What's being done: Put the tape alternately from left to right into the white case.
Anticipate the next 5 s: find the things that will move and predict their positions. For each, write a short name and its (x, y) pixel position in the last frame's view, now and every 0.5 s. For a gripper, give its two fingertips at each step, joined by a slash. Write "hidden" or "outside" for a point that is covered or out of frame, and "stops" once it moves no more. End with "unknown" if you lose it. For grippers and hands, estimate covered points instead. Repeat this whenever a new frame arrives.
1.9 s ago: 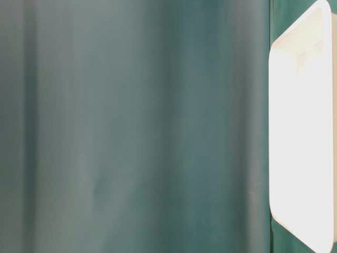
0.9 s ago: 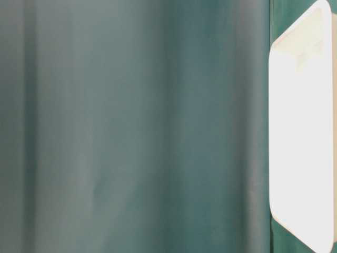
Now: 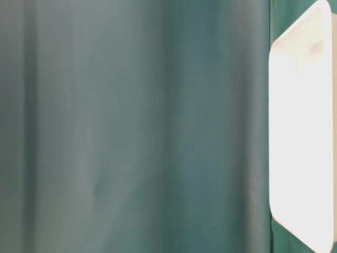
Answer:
robot's left gripper: outside outside (224, 249)/outside (252, 241)/outside (254, 243)/outside (255, 243)/outside (255, 243)/outside (256, 245)/outside stops
robot's right gripper: outside outside/(175, 19) (217, 23)/(213, 41) (259, 43)/(247, 54) (259, 43)/(247, 55) (267, 33)/(256, 50) (288, 40)/(272, 59) outside/(313, 84) outside outside outside

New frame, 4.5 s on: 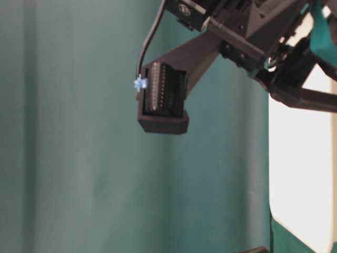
white tape roll: hidden hidden hidden hidden hidden (295, 118) (261, 130) (276, 125) (280, 127) (288, 130) (296, 133)
robot's right gripper: outside outside outside outside outside (274, 130)/(268, 126) (251, 139)/(247, 133) (265, 133)/(261, 127) (268, 135)/(264, 129) (269, 142)/(259, 126) (269, 142)/(259, 126)

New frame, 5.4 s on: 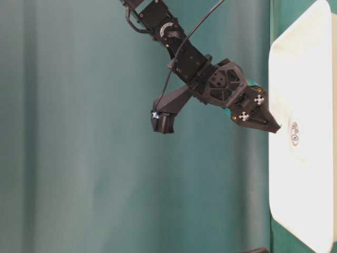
robot's left gripper: (259, 247)/outside (259, 247)/outside (259, 248)/outside (259, 248)/outside (259, 248)/outside outside outside outside outside outside outside
robot's right gripper: (270, 140)/(260, 124) (252, 126)/(242, 114) (253, 100)/(242, 95) (267, 72)/(251, 79) (282, 54)/(262, 70) (283, 53)/(262, 70) (285, 52)/(265, 69) (289, 50)/(268, 68) (291, 53)/(269, 71) stops

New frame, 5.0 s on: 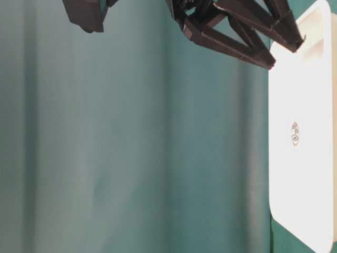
blue tape roll: hidden hidden hidden hidden hidden (292, 231) (291, 207) (294, 195) (298, 187) (301, 184) (303, 184)
robot's left gripper: outside outside outside outside outside (265, 226)/(267, 227) (272, 201)/(274, 201) (259, 190)/(261, 190) (265, 187)/(267, 186) (252, 186)/(276, 183) (248, 189)/(271, 187)
robot's right gripper: (290, 53)/(269, 71) (291, 52)/(270, 70) (293, 52)/(271, 70) (293, 52)/(271, 70) (292, 52)/(270, 70) (290, 54)/(269, 71) (284, 57)/(264, 75) (283, 58)/(263, 76) (289, 59)/(268, 76) stops

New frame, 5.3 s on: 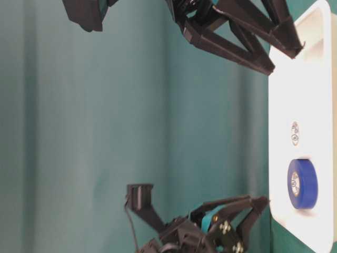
robot's left gripper: (240, 197)/(264, 198) (236, 207)/(265, 224) (261, 220)/(297, 252) (263, 230)/outside (264, 230)/outside (266, 233)/outside (271, 239)/outside (272, 241)/outside (272, 241)/outside (273, 242)/outside (275, 243)/outside
robot's right gripper: (289, 58)/(269, 76) (289, 58)/(269, 76) (289, 58)/(269, 76) (293, 56)/(271, 74) (295, 54)/(273, 72) (327, 94)/(298, 110) outside outside outside outside outside

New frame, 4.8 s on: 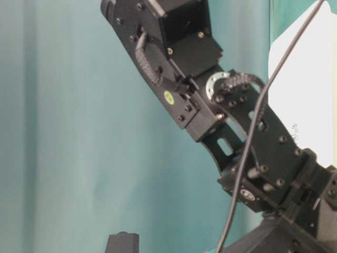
yellow tape roll: hidden hidden (336, 226) (323, 167) (296, 114) (290, 81) (298, 74) (314, 71) (318, 71) stops
robot's right gripper: outside outside outside outside/(325, 175) (296, 118)/(285, 118) (302, 88)/(293, 87) (307, 86)/(299, 84) (314, 87)/(294, 81) (309, 87)/(289, 81) (271, 79)/(257, 75) (267, 39)/(254, 51)

